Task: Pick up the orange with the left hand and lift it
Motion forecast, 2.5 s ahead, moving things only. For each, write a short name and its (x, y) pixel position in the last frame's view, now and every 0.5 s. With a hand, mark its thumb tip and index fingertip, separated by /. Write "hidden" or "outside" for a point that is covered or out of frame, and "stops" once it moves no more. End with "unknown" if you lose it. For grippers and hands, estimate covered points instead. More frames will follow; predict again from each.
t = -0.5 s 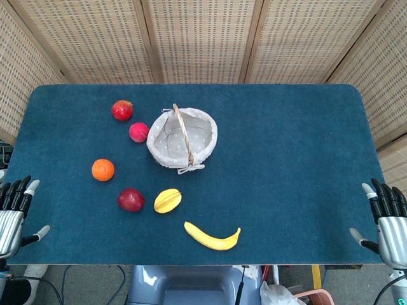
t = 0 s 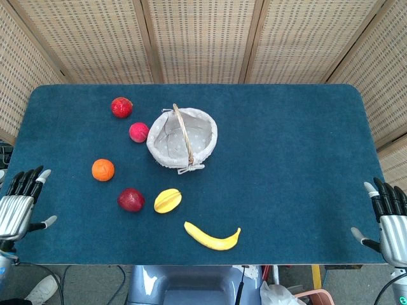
orange: (103, 170) (103, 170) (102, 171) (108, 155) (131, 132) (154, 130)
left robot hand: (55, 217)/(50, 170) (86, 186)/(90, 144) (106, 184)/(111, 161) (115, 167)/(115, 143) (139, 146)/(139, 120) (160, 144)/(162, 119)
right robot hand: (352, 228)/(365, 183) (354, 224)/(367, 179) (355, 222)/(368, 177) (356, 222)/(371, 177) (359, 221)/(375, 176) (362, 220)/(380, 175)

